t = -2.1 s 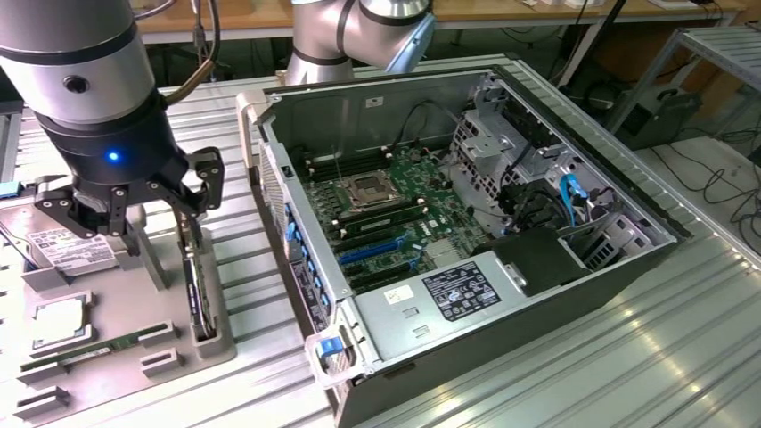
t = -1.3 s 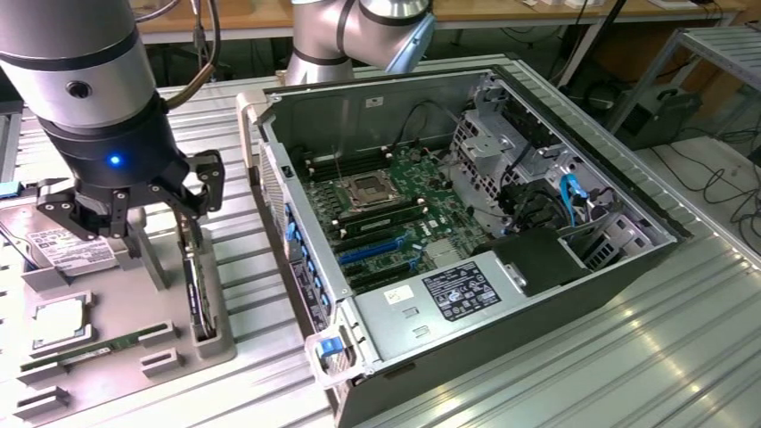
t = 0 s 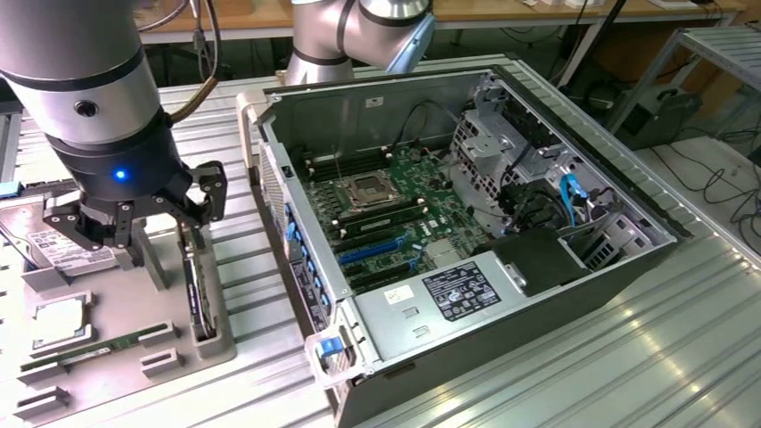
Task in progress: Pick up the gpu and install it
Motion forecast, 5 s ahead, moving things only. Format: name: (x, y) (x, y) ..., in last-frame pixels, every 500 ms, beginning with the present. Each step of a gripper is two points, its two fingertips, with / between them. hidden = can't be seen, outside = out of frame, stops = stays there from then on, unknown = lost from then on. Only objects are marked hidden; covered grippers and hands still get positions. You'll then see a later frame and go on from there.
gripper: (198, 245)/(143, 259) (201, 250)/(147, 265) (204, 253)/(150, 268) (206, 256)/(154, 271) (207, 259)/(155, 274) (208, 262)/(157, 277) (210, 267)/(160, 281) (213, 272)/(163, 286) (216, 277)/(168, 290) (215, 281)/(175, 293) (215, 283)/(176, 294)

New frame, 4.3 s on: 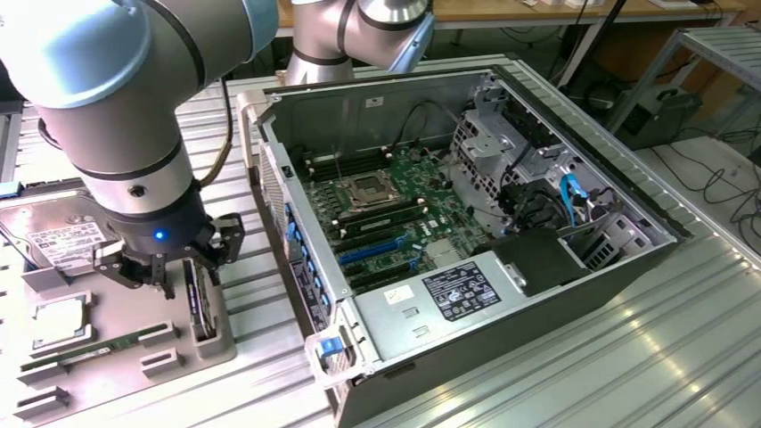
graphics card: (196, 287) (196, 287) (196, 287) (196, 287) (196, 287) (196, 287) (189, 276) (182, 266) (169, 241) (161, 225) (160, 221)
gripper: (214, 281)/(174, 292) (215, 283)/(176, 294) (213, 284)/(178, 294) (213, 287)/(181, 296) (208, 290)/(186, 296) (206, 291)/(190, 295) (204, 286)/(188, 290) (197, 266)/(179, 271) (186, 241)/(166, 246) (179, 227)/(158, 232) (178, 224)/(157, 229)

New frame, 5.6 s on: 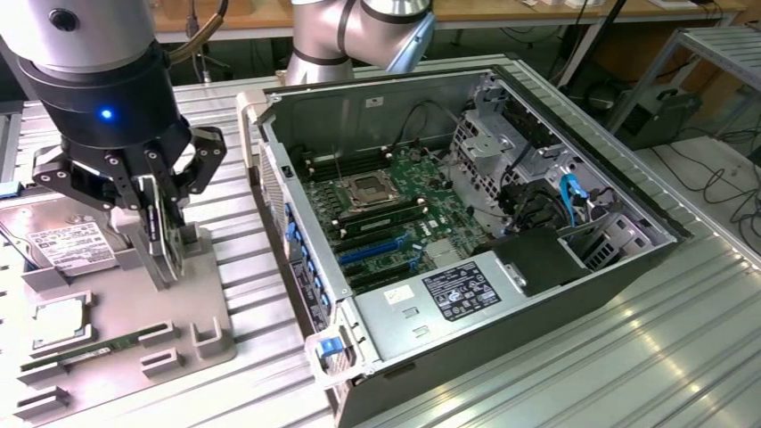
graphics card: (158, 218) (156, 212) (155, 209) (155, 206) (153, 201) (151, 195) (149, 190) (147, 183) (143, 174) (140, 165) (138, 160)
gripper: (177, 222)/(156, 226) (176, 218)/(155, 222) (175, 214)/(153, 218) (173, 210)/(152, 215) (172, 206)/(150, 210) (170, 200)/(148, 204) (168, 195)/(146, 199) (167, 189)/(144, 194) (163, 179)/(140, 183) (159, 169)/(135, 173) (157, 166)/(133, 170)

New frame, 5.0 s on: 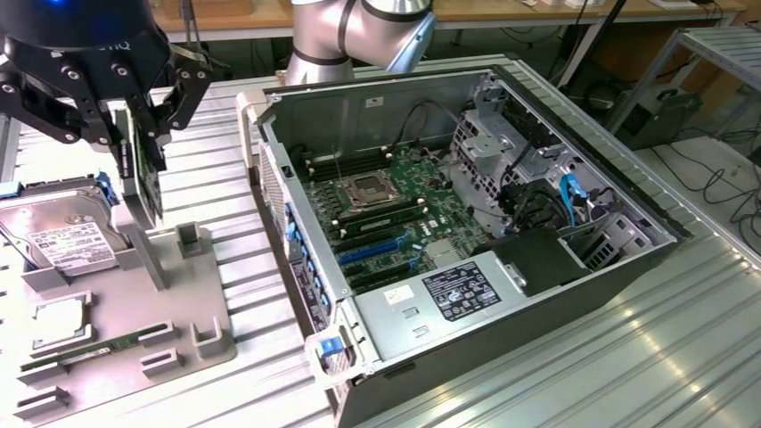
graphics card: (138, 160) (137, 159) (137, 158) (139, 158) (144, 158) (151, 156) (159, 154) (166, 154) (175, 152) (183, 151) (189, 150)
gripper: (157, 166)/(133, 170) (156, 167)/(131, 171) (156, 166)/(131, 170) (157, 166)/(132, 170) (163, 165)/(138, 169) (169, 164)/(144, 168) (177, 163)/(153, 166) (184, 161)/(160, 165) (191, 160)/(167, 164) (201, 159)/(177, 162) (206, 158)/(182, 161)

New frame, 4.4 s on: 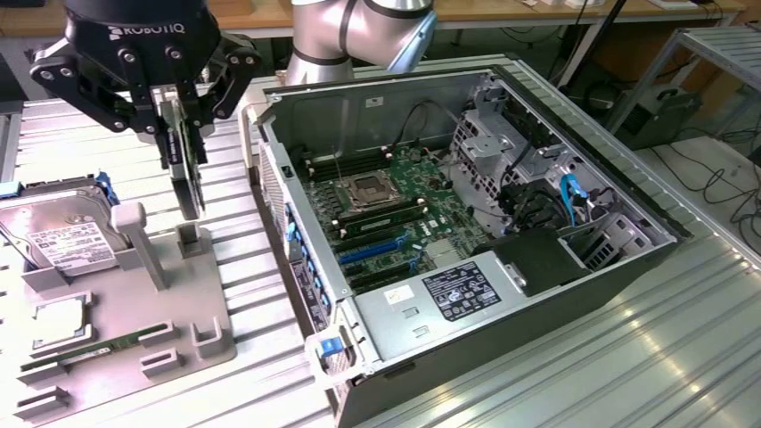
graphics card: (182, 151) (188, 150) (194, 149) (200, 148) (205, 148) (211, 146) (220, 145) (228, 144) (234, 144) (240, 143) (248, 141)
gripper: (199, 159)/(175, 163) (205, 158)/(182, 162) (209, 157)/(186, 161) (214, 156)/(191, 160) (219, 155)/(196, 159) (225, 154)/(202, 158) (232, 153)/(209, 157) (239, 152)/(216, 156) (245, 151)/(223, 154) (250, 150)/(228, 154) (257, 149)/(236, 152)

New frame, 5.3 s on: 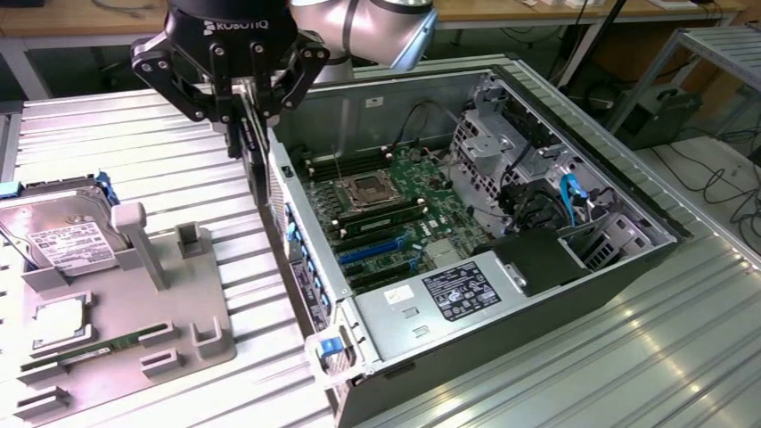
graphics card: (253, 140) (255, 140) (258, 140) (262, 139) (266, 138) (271, 137) (276, 137) (280, 137) (286, 136) (293, 136) (299, 135)
gripper: (261, 148)/(240, 152) (263, 148)/(242, 151) (264, 148)/(243, 151) (266, 147)/(245, 151) (271, 146)/(250, 150) (276, 146)/(255, 149) (281, 145)/(261, 148) (284, 144)/(264, 148) (288, 143)/(269, 147) (295, 142)/(275, 146) (300, 142)/(281, 145)

